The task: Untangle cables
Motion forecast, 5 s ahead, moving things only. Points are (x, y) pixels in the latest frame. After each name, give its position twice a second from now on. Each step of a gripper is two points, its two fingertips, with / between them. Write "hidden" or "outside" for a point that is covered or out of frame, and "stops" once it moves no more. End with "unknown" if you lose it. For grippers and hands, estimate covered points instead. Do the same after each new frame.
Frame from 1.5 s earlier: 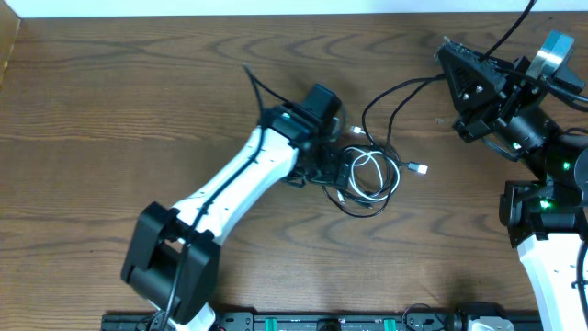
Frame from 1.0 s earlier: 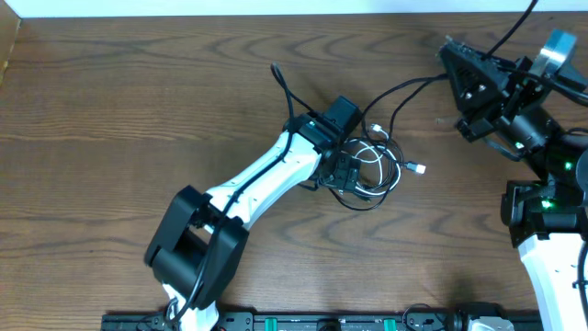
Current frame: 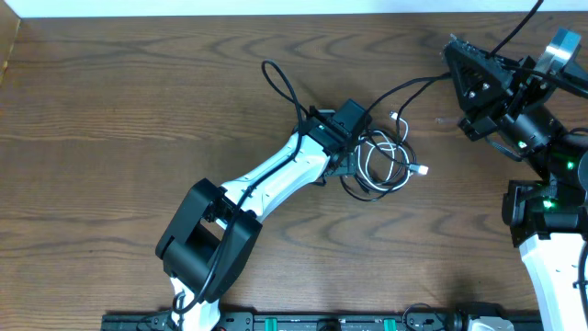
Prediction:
white cable: (382, 160) (382, 161) (381, 162) (379, 164) (364, 169) (338, 166) (304, 156) (274, 149) (241, 148) (204, 151) (183, 157)
long black cable: (399, 133) (399, 133) (399, 133) (403, 130) (403, 129) (411, 130) (424, 132) (430, 133) (421, 135) (404, 142) (393, 152)
short black cable: (375, 167) (374, 168) (374, 168) (371, 169) (350, 172) (324, 169) (294, 160) (266, 153) (235, 152) (199, 158) (176, 166)
robot's left gripper: (302, 162)/(342, 162) (295, 161)/(330, 162) (315, 145)/(358, 143) (334, 159)/(376, 158) (314, 175)/(355, 180) (257, 163)/(297, 162) (228, 164)/(267, 157) (206, 165)/(245, 154) (176, 170)/(213, 152) (141, 183)/(174, 158) (128, 190)/(159, 163)
robot's right gripper: (448, 50)/(448, 50) (446, 50)/(446, 50) (447, 50)/(447, 50) (464, 45)/(464, 45) (472, 45)/(472, 45) (516, 46)/(516, 46) (566, 59)/(566, 59) outside outside outside outside

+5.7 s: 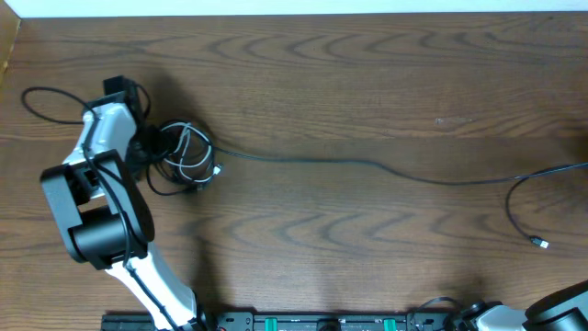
white cable: (187, 153) (218, 154) (229, 154) (240, 157) (259, 161) (273, 165) (277, 166) (277, 166) (277, 166) (278, 166) (284, 166)
long black cable: (390, 173) (414, 190) (432, 192) (441, 194) (455, 196) (465, 199) (467, 200) (467, 200) (467, 200) (467, 200) (474, 198)
short black cable: (180, 162) (209, 160) (219, 160) (229, 161) (247, 164) (260, 166) (265, 167) (265, 167) (265, 167) (265, 167) (272, 170)
robot's left gripper: (141, 178)/(174, 153) (174, 164)/(211, 147) (181, 163)/(218, 147) (181, 163)/(219, 148) (211, 159)/(250, 150) (235, 160)/(274, 155) stops
robot's right gripper: outside (555, 175)/(564, 188) (529, 161)/(555, 189) (417, 154)/(447, 140) (354, 167)/(376, 135) (325, 197)/(340, 165) (317, 196)/(329, 163) (305, 219)/(309, 190) (301, 233)/(304, 218) (308, 227)/(308, 227) (326, 200)/(326, 200)

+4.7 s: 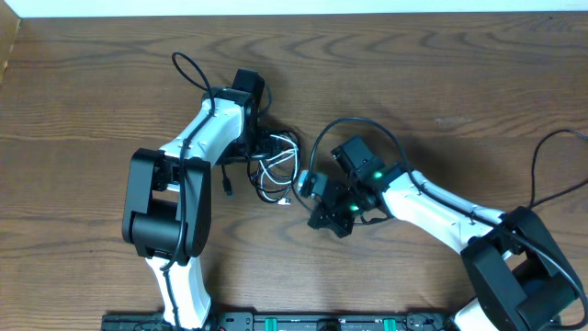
white cable: (278, 166) (288, 165) (295, 167) (284, 168) (277, 166) (275, 147) (274, 143) (274, 167) (276, 186) (291, 187) (294, 195)
long black cable: (468, 200) (478, 197) (485, 192) (480, 209) (476, 213) (474, 208) (473, 207) (473, 216) (474, 223) (478, 227) (478, 230)
short black cable: (266, 167) (276, 171) (285, 175) (275, 175) (269, 172) (269, 144) (271, 131) (272, 153) (276, 171) (289, 176) (296, 183)
robot's left gripper: (235, 160)/(274, 156) (234, 161)/(274, 158) (239, 163)/(279, 159) (231, 165)/(271, 162) (235, 164)/(266, 161) (222, 129)/(263, 125) (216, 143)/(258, 139) (202, 200)/(248, 197) (211, 199)/(258, 191) (253, 206)/(294, 194) (253, 202)/(296, 206)
robot's right gripper: (310, 223)/(310, 223) (344, 185)/(344, 185) (387, 157)/(387, 157) (439, 141)/(439, 141) (421, 158)/(448, 144) (412, 162)/(446, 148) (411, 162)/(446, 148) (412, 162)/(446, 147) (412, 161)/(446, 147) (394, 173)/(420, 146) (330, 184)/(345, 144)

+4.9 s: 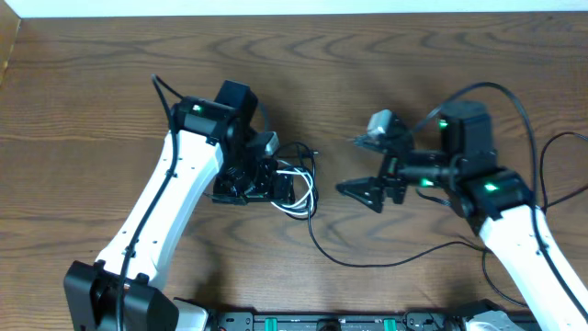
white cable: (293, 192) (300, 204) (306, 219) (312, 233) (313, 236) (313, 236) (313, 236) (312, 231) (324, 199) (355, 161) (390, 146)
long black cable: (478, 229) (481, 234) (479, 240) (478, 247) (478, 248) (478, 248) (478, 248) (478, 247) (483, 234) (492, 220) (492, 220)
short black cable: (295, 180) (301, 195) (304, 201) (307, 207) (308, 209) (308, 209) (308, 209) (306, 206) (310, 190) (320, 175) (321, 178)
robot's left gripper: (250, 201)/(294, 202) (264, 202)/(306, 213) (266, 199)/(307, 213) (225, 183)/(272, 189) (197, 174)/(244, 167) (188, 173)/(236, 165) stops
robot's right gripper: (339, 185)/(355, 145) (314, 181)/(330, 147) (319, 167)/(345, 140) (324, 191)/(343, 170) (320, 244)/(330, 215) (318, 252)/(328, 222) (319, 244)/(326, 227) (319, 234)/(319, 234) (337, 171)/(337, 171) (398, 134)/(398, 134) (442, 94)/(442, 94)

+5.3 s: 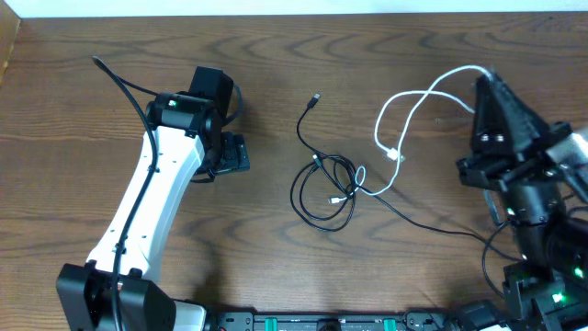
white cable: (412, 127) (452, 110) (487, 78) (415, 78) (430, 106) (476, 104) (498, 105) (475, 123) (423, 179) (400, 205) (400, 207)
long black cable: (492, 219) (492, 219) (492, 214) (496, 219) (496, 219) (496, 217) (498, 219) (500, 227) (498, 230) stops
short black cable: (321, 177) (321, 176) (325, 174) (335, 176) (334, 177) (336, 177) (340, 184) (346, 200) stops
robot's right gripper: (481, 79)/(481, 79) (558, 72)/(558, 72) outside outside outside outside outside (544, 42)/(544, 42) (469, 72)/(482, 70) (435, 93)/(490, 83) (392, 155)/(432, 139)

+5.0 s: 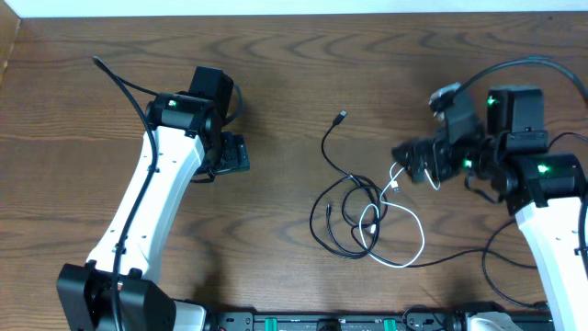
white cable: (400, 207) (400, 207) (400, 207) (400, 210) (400, 211) (379, 200) (376, 200) (364, 190) (352, 182) (360, 194) (364, 199)
long black cable: (497, 234) (497, 234) (497, 234) (497, 234) (495, 233) (464, 212) (461, 211) (456, 208) stops
short black cable: (345, 200) (345, 200) (345, 200) (345, 200) (342, 200) (298, 177) (296, 181) (293, 184) stops
robot's right gripper: (392, 155)/(432, 139) (343, 208)/(376, 191) (343, 221)/(372, 218) (338, 228)/(367, 226) (348, 227)/(348, 227) (313, 193)/(313, 193) (304, 187)/(304, 187) (321, 177)/(321, 177) (301, 174)/(301, 174) (322, 179)/(342, 176) (326, 189)/(361, 185)

